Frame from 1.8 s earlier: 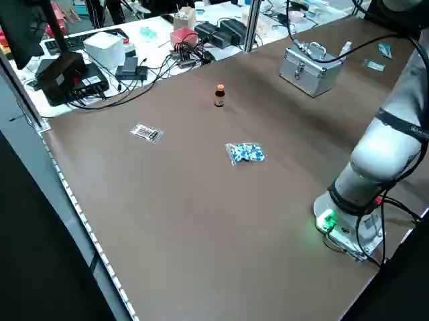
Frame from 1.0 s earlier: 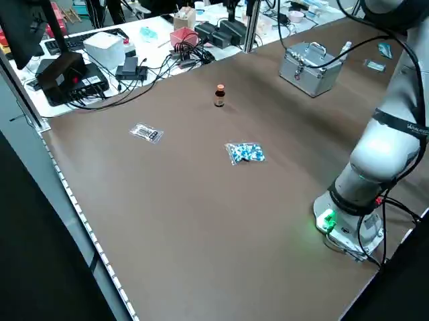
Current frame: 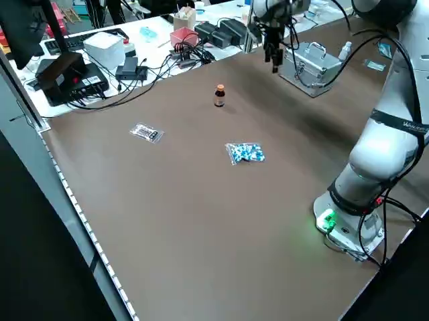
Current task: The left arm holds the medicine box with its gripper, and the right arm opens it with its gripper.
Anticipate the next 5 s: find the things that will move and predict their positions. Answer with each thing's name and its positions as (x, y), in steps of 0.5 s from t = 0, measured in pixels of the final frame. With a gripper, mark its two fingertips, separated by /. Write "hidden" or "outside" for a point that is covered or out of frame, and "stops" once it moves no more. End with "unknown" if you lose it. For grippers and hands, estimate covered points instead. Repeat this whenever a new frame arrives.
black robot gripper: (267, 62)/(275, 73) (276, 72)/(289, 81) (281, 71)/(296, 80) (285, 68)/(300, 76) (289, 68)/(303, 75) (293, 69)/(306, 76) (295, 71)/(304, 75) (297, 72)/(302, 74) stops

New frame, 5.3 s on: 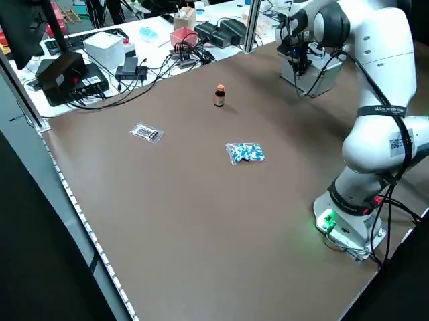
silver metal medicine box: (310, 70) (312, 66) (313, 63) (315, 61) (317, 60) stops
black robot gripper: (298, 72)/(301, 74) (298, 72)/(301, 74) (298, 72)/(301, 74) (298, 72)/(301, 74) (298, 72)/(301, 74) (298, 72)/(301, 74) (298, 72)/(301, 74) (298, 72)/(301, 74) (298, 72)/(301, 74) (294, 70)/(303, 75) (290, 68)/(304, 76)

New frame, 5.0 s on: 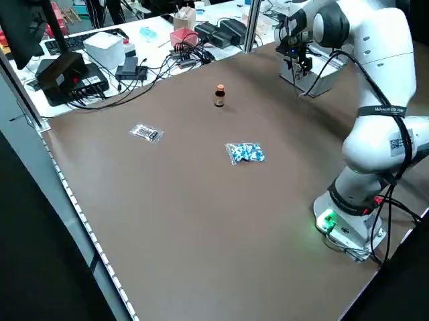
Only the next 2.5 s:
black robot gripper: (290, 68)/(304, 76) (280, 56)/(290, 64) (271, 44)/(276, 53) (258, 32)/(263, 39) (237, 20)/(252, 19) (227, 14)/(247, 9)

